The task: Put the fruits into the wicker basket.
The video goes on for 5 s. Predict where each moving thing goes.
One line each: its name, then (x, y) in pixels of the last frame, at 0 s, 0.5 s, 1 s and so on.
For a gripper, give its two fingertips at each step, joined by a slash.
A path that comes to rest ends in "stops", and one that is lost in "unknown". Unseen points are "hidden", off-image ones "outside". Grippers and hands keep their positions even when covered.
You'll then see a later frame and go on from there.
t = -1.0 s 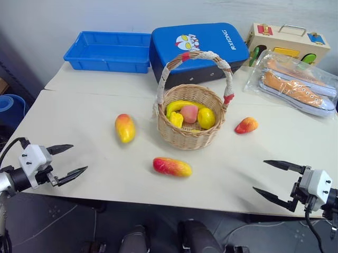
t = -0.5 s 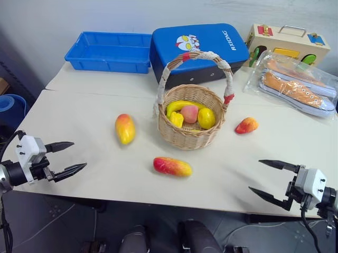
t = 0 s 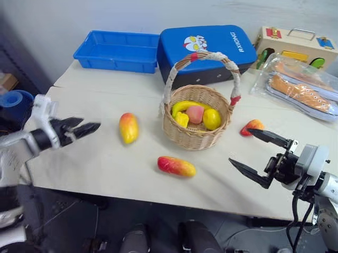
yellow-orange mango: (128, 128) (130, 130) (130, 115) (194, 99) (199, 107) (203, 116) (203, 120) stops
long red-yellow mango: (176, 167) (175, 167) (180, 167) (175, 167) (176, 167) (178, 167) (178, 159) (186, 124) (191, 98) (186, 101) (181, 104)
left gripper: (84, 119)/(101, 124) (135, 124)/(139, 127) (128, 100)/(136, 121) (195, 86)/(203, 109) (184, 106)/(187, 130) (173, 126)/(172, 151) (177, 135)/(175, 159) (181, 109)/(183, 128) (181, 92)/(188, 105) (159, 101)/(164, 120) (137, 111)/(141, 134)
right gripper: (247, 129)/(229, 158) (241, 134)/(224, 162) (274, 137)/(249, 161) (285, 138)/(257, 157) (270, 145)/(249, 169) (256, 152)/(240, 182) (247, 155)/(235, 188) (249, 151)/(235, 182) (255, 139)/(237, 165) (260, 125)/(240, 144) (265, 112)/(244, 123)

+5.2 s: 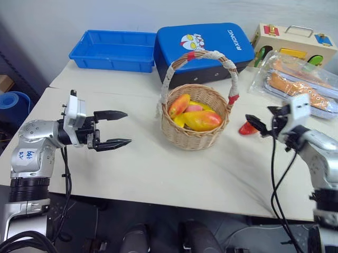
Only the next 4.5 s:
yellow-orange mango: (202, 120) (204, 119) (203, 118) (201, 118) (199, 118) (195, 118) (194, 119) (213, 127) (249, 128) (287, 122)
long red-yellow mango: (179, 105) (181, 103) (180, 102) (177, 102) (175, 102) (171, 103) (171, 103) (191, 107) (241, 109) (303, 108)
small red-orange mango: (250, 126) (258, 128) (236, 125) (195, 120) (178, 119) (174, 120) (173, 121) (190, 126) (229, 120) (275, 106)
wicker basket: (197, 105) (198, 103) (197, 103) (195, 102) (193, 103) (188, 103) (188, 104) (210, 110) (251, 113) (295, 113)
left gripper: (128, 115)/(132, 140) (135, 114)/(139, 141) (135, 112)/(142, 139) (134, 107)/(143, 132) (132, 105)/(141, 130) (129, 107)/(137, 132) (132, 110)/(139, 135) (135, 111)/(142, 136) (139, 110)/(145, 135) (143, 109)/(148, 133)
right gripper: (267, 107)/(245, 115) (258, 112)/(243, 118) (237, 105)/(222, 114) (202, 89)/(182, 104) (201, 88)/(186, 107) (236, 90)/(226, 111) (217, 91)/(213, 105) (232, 102)/(230, 108) (275, 113)/(268, 116) (318, 123)/(304, 121)

